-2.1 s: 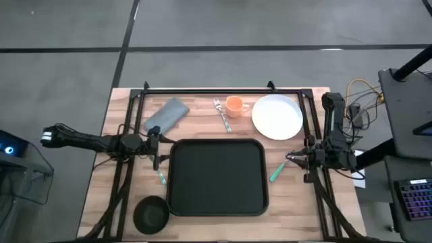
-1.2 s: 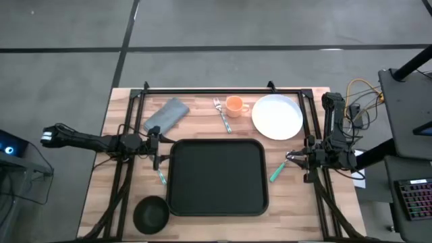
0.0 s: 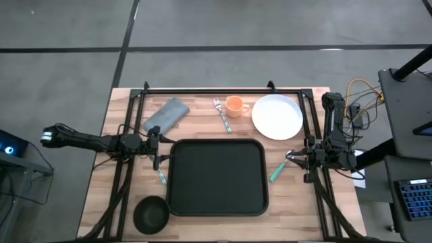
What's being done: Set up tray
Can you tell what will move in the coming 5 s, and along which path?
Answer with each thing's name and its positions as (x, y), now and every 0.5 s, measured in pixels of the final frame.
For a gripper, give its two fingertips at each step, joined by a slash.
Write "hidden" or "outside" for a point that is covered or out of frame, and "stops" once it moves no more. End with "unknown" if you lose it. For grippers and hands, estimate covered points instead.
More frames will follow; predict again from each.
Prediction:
robot's left gripper: (176, 143)/(176, 154) (176, 143)/(176, 154) (176, 143)/(176, 154) (176, 143)/(176, 155) (176, 143)/(176, 155) (175, 144)/(176, 153) (175, 144)/(177, 153) (175, 142)/(177, 151) (175, 141)/(177, 149) (175, 133)/(177, 143) (175, 131)/(177, 141)
robot's right gripper: (287, 158)/(287, 155) (287, 158)/(287, 155) (287, 158)/(287, 155) (287, 158)/(287, 155) (287, 158)/(287, 155) (287, 158)/(287, 155) (288, 159)/(287, 155) (288, 158)/(287, 155) (292, 152)/(292, 148) (305, 116)/(305, 110) (321, 96)/(322, 89)

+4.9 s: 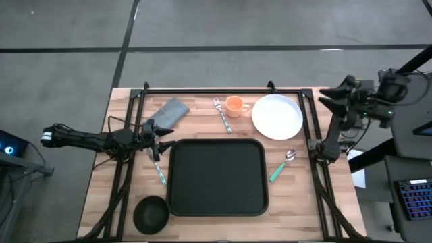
orange mug: (236, 106) (236, 106) (236, 106) (236, 106) (236, 106) (236, 106) (236, 106) (236, 104) (233, 107) (215, 134) (209, 133)
robot's left gripper: (175, 132)/(177, 141) (175, 132)/(177, 141) (176, 133)/(179, 142) (178, 137)/(181, 146) (178, 136)/(181, 145) (178, 136)/(182, 145) (178, 136)/(182, 145) (178, 136)/(182, 145) (177, 130)/(182, 138) (185, 127)/(190, 138) (186, 117)/(195, 123)
robot's right gripper: (318, 100)/(318, 93) (308, 96)/(314, 90) (276, 92)/(284, 90) (246, 93)/(252, 91) (233, 91)/(239, 89) (239, 95)/(244, 93) (239, 104)/(243, 102) (240, 100)/(241, 100) (238, 102)/(238, 102) (221, 125)/(221, 125) (218, 122)/(218, 122)

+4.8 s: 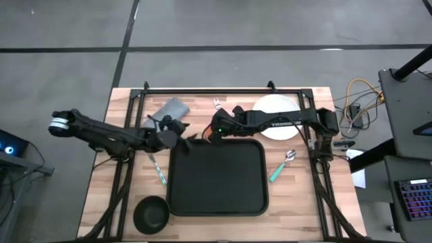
orange mug: (211, 134) (207, 132) (205, 136) (203, 140) (198, 143) (196, 145) (195, 145) (194, 144) (192, 143) (189, 145) (187, 148)
robot's left gripper: (189, 123)/(196, 132) (189, 120)/(197, 126) (195, 130)/(198, 142) (198, 142)/(195, 151) (194, 139)/(190, 149) (192, 140)/(189, 150) (194, 148)/(190, 156) (193, 151)/(192, 153) (191, 151)/(191, 151) (186, 153)/(186, 153) (183, 156)/(183, 156)
robot's right gripper: (219, 124)/(219, 124) (212, 123)/(212, 123) (211, 128)/(211, 128) (207, 131)/(207, 131) (202, 134)/(202, 134) (199, 136)/(199, 136) (198, 136)/(198, 136) (196, 137)/(196, 137) (194, 137)/(195, 133) (196, 140)/(198, 132) (204, 146)/(206, 139)

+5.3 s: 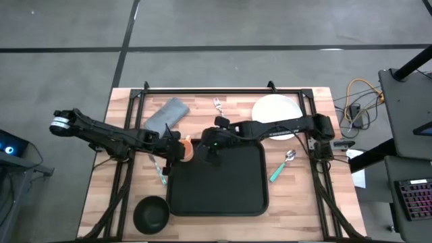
orange mug: (185, 150) (185, 150) (185, 150) (184, 151) (183, 152) (183, 153) (185, 159) stops
robot's left gripper: (184, 157)/(184, 157) (187, 155)/(187, 158) (184, 130)/(184, 136) (186, 123)/(186, 128) (189, 132)/(189, 132) (184, 136)/(184, 136) (181, 144)/(181, 144) (177, 156)/(177, 156) (177, 161)/(177, 161) stops
robot's right gripper: (206, 145)/(208, 139) (210, 145)/(212, 138) (209, 156)/(211, 149) (210, 173)/(210, 167) (209, 175)/(210, 169) (209, 174)/(210, 169) (210, 177)/(210, 171) (209, 178)/(210, 173) (202, 187)/(202, 183) (194, 177)/(195, 174) (194, 170)/(194, 167)

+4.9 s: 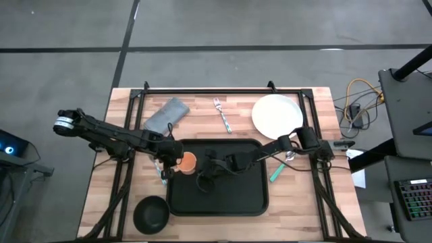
orange mug: (186, 163) (188, 157) (190, 152) (191, 148) (191, 148) (190, 148) (188, 149) (184, 149) stops
robot's left gripper: (178, 164)/(178, 164) (178, 162)/(178, 162) (181, 155)/(181, 155) (175, 155)/(175, 155) (175, 137)/(175, 137) (172, 131)/(172, 131) (174, 132)/(174, 132) (174, 131)/(174, 131) (175, 131)/(175, 131) (172, 152)/(172, 152) (175, 158)/(175, 158)
robot's right gripper: (194, 171)/(194, 168) (193, 163)/(194, 161) (191, 161)/(192, 158) (193, 163)/(193, 161) (205, 155)/(206, 152) (203, 144)/(204, 141) (199, 146)/(200, 143) (195, 149)/(195, 146) (213, 143)/(214, 140) (253, 143)/(255, 141) (284, 124)/(287, 123)

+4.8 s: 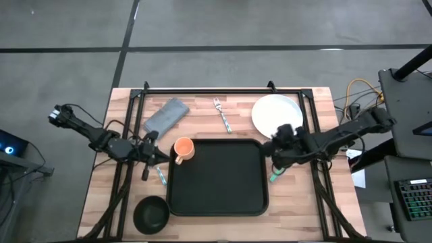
white plate: (277, 117) (277, 117) (277, 117) (277, 117) (277, 117) (277, 117) (277, 117) (273, 119) (266, 122) (235, 152) (216, 174)
robot's right gripper: (272, 134)/(274, 133) (293, 118)/(298, 118) (298, 123)/(301, 124) (290, 117)/(292, 116) (274, 129)/(276, 128) (270, 139)/(272, 136) (265, 142)/(268, 137) (270, 135)/(270, 135) (260, 142)/(260, 142) (232, 181)/(232, 181) (221, 199)/(221, 199)

